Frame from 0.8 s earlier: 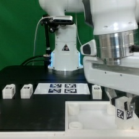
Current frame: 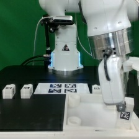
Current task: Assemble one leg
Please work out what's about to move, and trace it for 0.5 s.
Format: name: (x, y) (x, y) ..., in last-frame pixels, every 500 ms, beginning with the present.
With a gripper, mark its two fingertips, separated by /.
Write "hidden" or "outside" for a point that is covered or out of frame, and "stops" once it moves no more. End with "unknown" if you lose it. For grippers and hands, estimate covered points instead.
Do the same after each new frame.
white square tabletop: (100, 113) (100, 117)
gripper: (123, 103)/(123, 109) (123, 101)/(122, 112)

